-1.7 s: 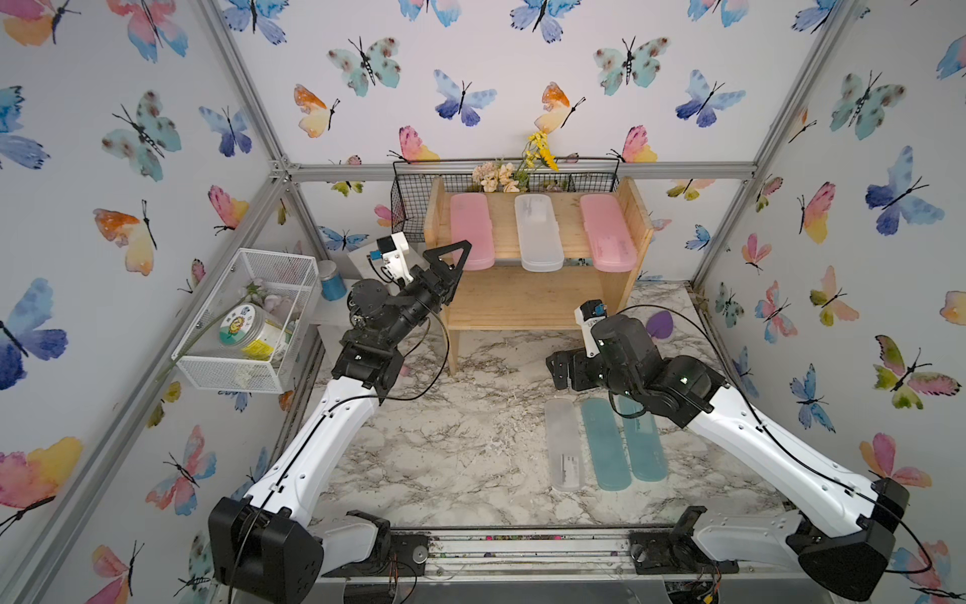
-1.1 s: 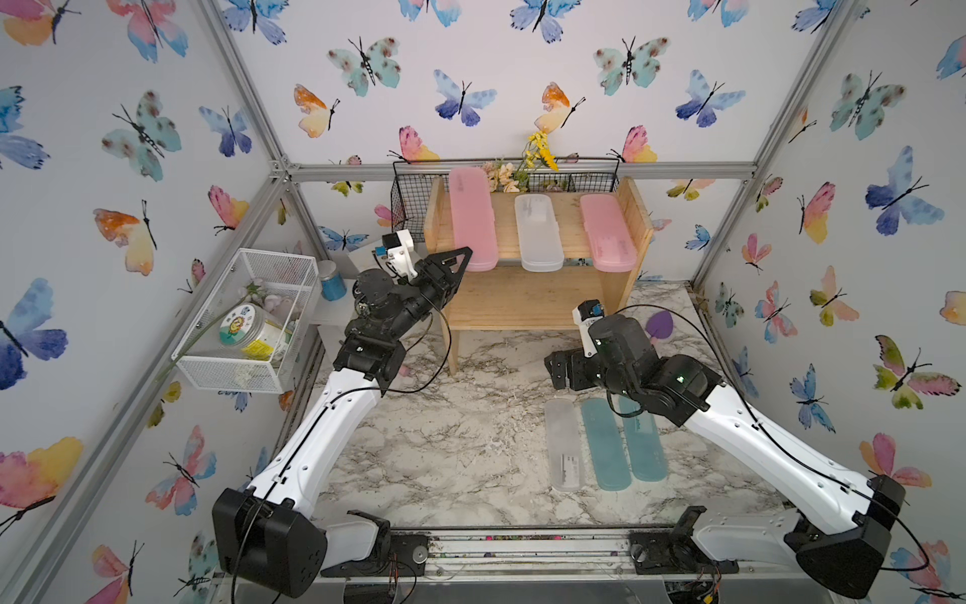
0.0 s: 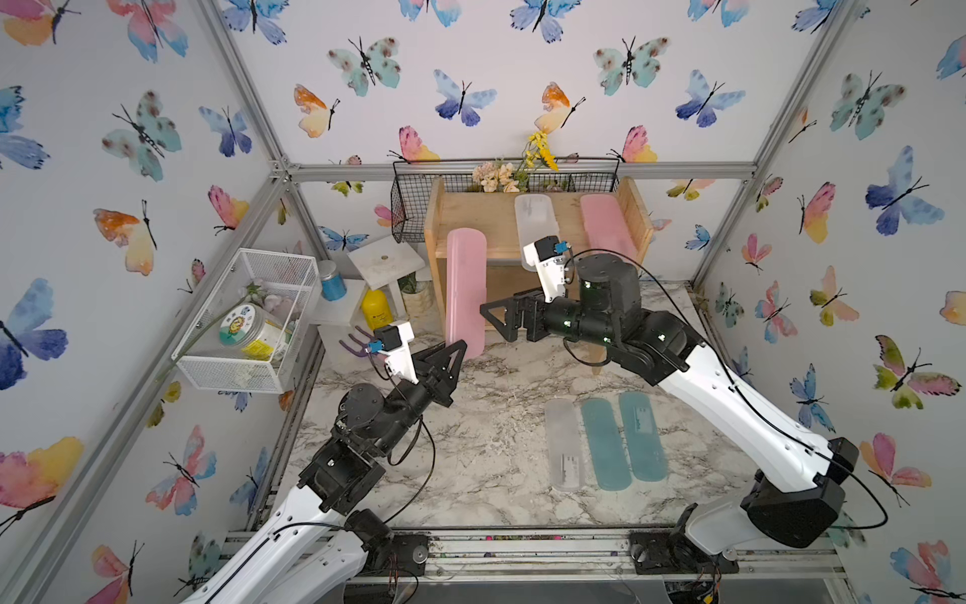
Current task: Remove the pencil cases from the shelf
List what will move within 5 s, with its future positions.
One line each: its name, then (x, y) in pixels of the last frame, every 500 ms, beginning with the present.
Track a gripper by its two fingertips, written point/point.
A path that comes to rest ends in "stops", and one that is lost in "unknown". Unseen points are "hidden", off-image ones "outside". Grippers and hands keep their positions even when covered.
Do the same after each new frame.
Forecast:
pink pencil case: (465, 293) (468, 300) (465, 304) (488, 324) (512, 376) (537, 436) (522, 445) stops
robot's left gripper: (457, 342)/(465, 344) (459, 348)/(467, 350) (457, 351)/(465, 352) (437, 349)/(475, 357) (427, 354)/(468, 353) (435, 360)/(475, 357) (438, 365)/(476, 361) (436, 367)/(475, 363) (476, 317)/(509, 310) (509, 275)/(525, 255) (521, 268)/(530, 250)
robot's right gripper: (479, 311)/(511, 300) (449, 316)/(484, 306) (446, 313)/(480, 304) (459, 325)/(491, 317) (517, 421)/(548, 417) (516, 437)/(548, 437) (505, 441)/(539, 441) (504, 438)/(541, 438) (534, 378)/(575, 375) (572, 370)/(617, 369) (572, 370)/(618, 369)

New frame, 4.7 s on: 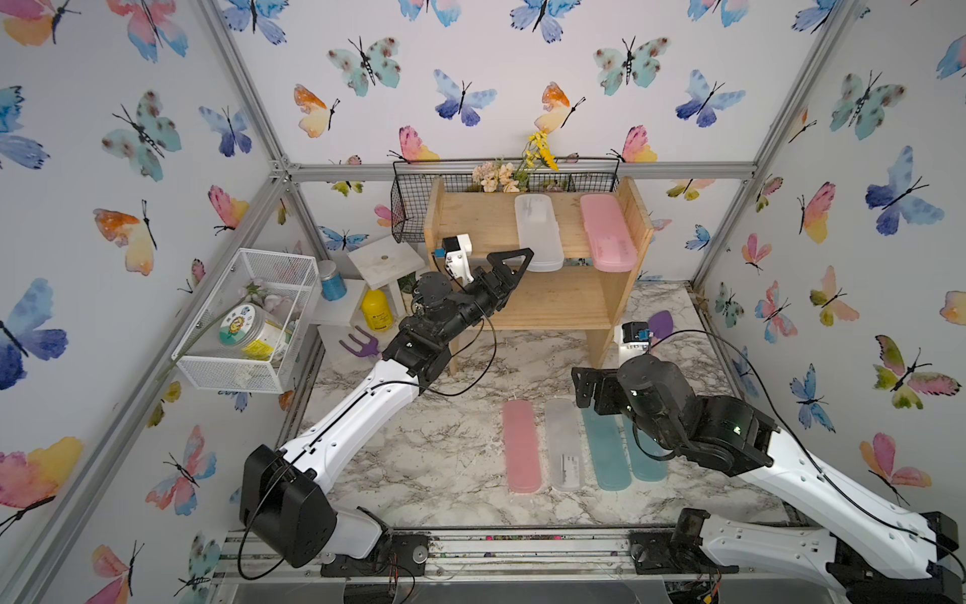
clear pencil case: (539, 233) (539, 233) (539, 229) (536, 224) (513, 263) (471, 307) (468, 314) (466, 323) (468, 323) (486, 332) (516, 387)
robot's left gripper: (517, 272)/(529, 251) (523, 266)/(532, 249) (527, 260)/(532, 250) (528, 260)/(531, 255) (500, 310)/(505, 309) (465, 353)/(472, 353) (464, 360)/(471, 360) (463, 367)/(471, 367) (462, 367)/(470, 367) (444, 371)/(477, 370) (409, 377)/(447, 368)
robot's right gripper: (573, 370)/(619, 369) (572, 370)/(618, 369) (570, 371)/(616, 369) (570, 370)/(616, 369) (538, 348)/(581, 339) (472, 338)/(509, 325) (458, 332)/(495, 320) (445, 335)/(481, 323) (442, 334)/(475, 324) (459, 343)/(489, 333) (506, 415)/(535, 409)

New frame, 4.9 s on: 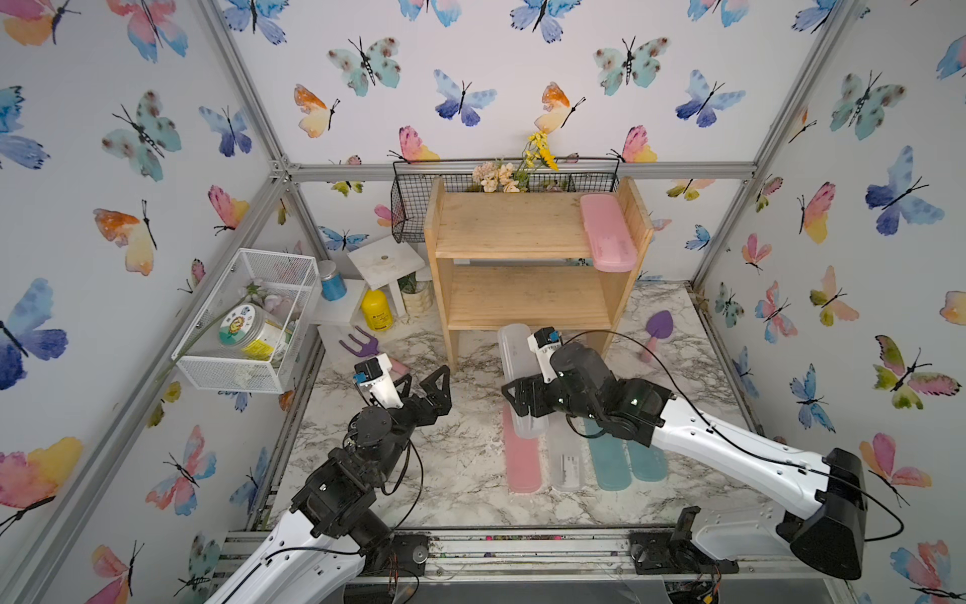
clear pencil case: (521, 381) (499, 413) (477, 445) stops
pink pencil case: (607, 233) (607, 233) (607, 233) (607, 233) (607, 233) (607, 233) (607, 233) (607, 233) (608, 230) (605, 233) (570, 281)
robot's left gripper: (412, 377)/(449, 369) (413, 381)/(452, 371) (414, 386)/(451, 374) (413, 390)/(450, 378) (414, 384)/(451, 372) (488, 328)/(519, 318) (575, 286)/(602, 269) (585, 270)/(610, 248) (590, 260)/(604, 245) (599, 258)/(604, 252) (545, 319)/(551, 319)
robot's right gripper: (503, 391)/(532, 384) (467, 461)/(497, 455) (453, 447)/(486, 447) (464, 450)/(499, 449) (468, 432)/(508, 429) (566, 359)/(611, 364) (618, 364)/(664, 372) (615, 371)/(661, 377) (613, 373)/(658, 379) (611, 372)/(656, 378) (616, 338)/(659, 342)

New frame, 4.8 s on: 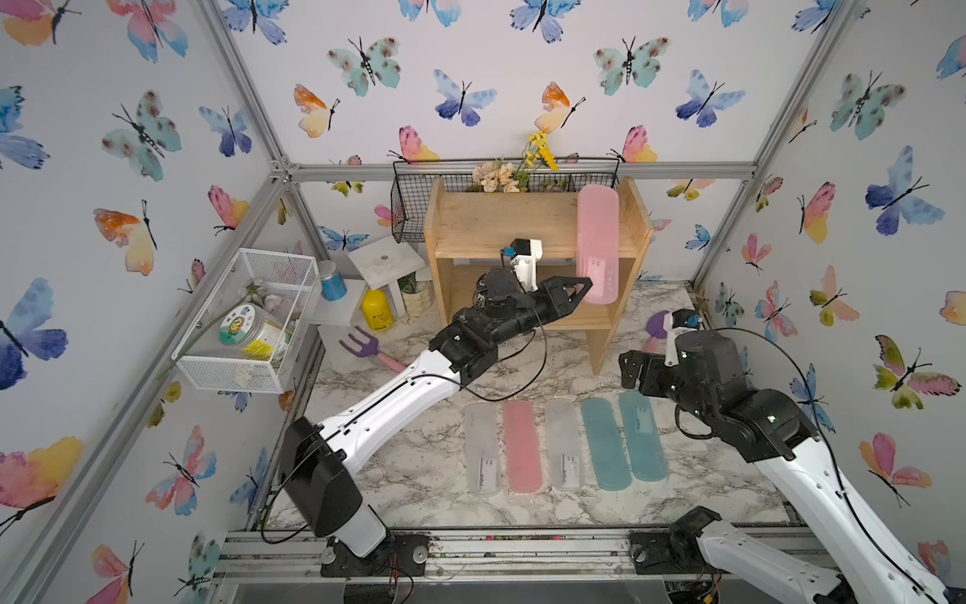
pink pencil case: (598, 243) (528, 338) (517, 339) (515, 335) (513, 336) (520, 341) (486, 407) (454, 448) (437, 445) stops
robot's left gripper: (579, 284)/(585, 281) (518, 376)/(526, 378) (509, 375)/(517, 377) (508, 374)/(516, 375) (506, 376)/(514, 377) (470, 380)/(509, 380) (411, 376)/(456, 367) (384, 370)/(431, 355) (391, 375)/(437, 361) (388, 374)/(434, 361) (357, 372)/(399, 355)
robot's right gripper: (620, 357)/(665, 363) (584, 329)/(617, 330) (519, 359)/(549, 354) (499, 348)/(528, 342) (494, 346)/(516, 339) (501, 350)/(526, 344) (490, 431)/(518, 423) (422, 457)/(453, 451) (417, 446)/(452, 444) (434, 442)/(473, 435) (556, 365)/(597, 365)

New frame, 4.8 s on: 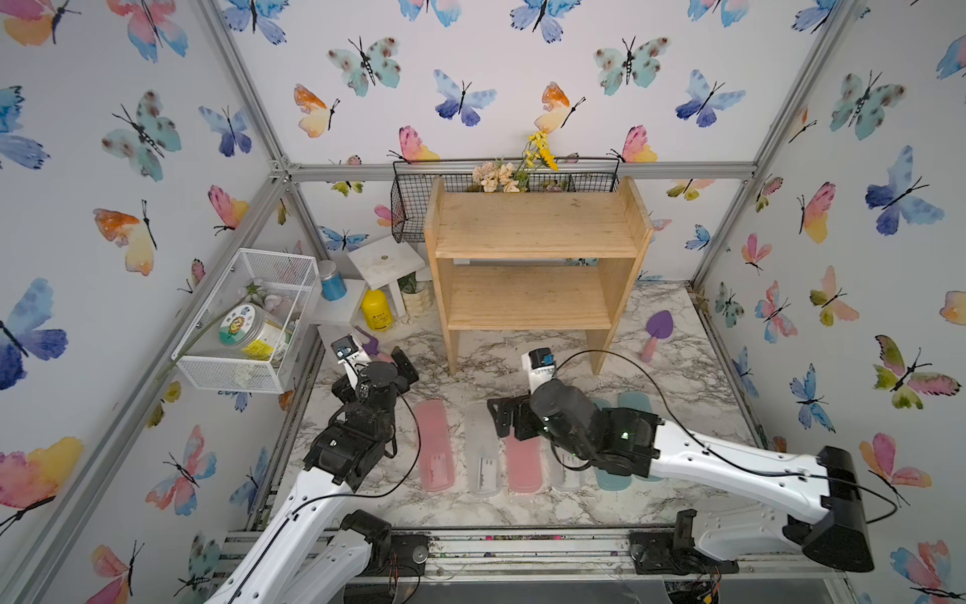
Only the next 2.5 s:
robot's left gripper: (358, 371)/(401, 350) (357, 384)/(397, 372) (351, 382)/(390, 370) (358, 377)/(398, 368) (371, 375)/(410, 372) (371, 374)/(410, 371)
robot's right gripper: (491, 401)/(531, 393) (614, 347)/(657, 353) (646, 364)/(685, 372) (636, 373)/(673, 377) (632, 367)/(669, 367) (628, 368)/(664, 366)

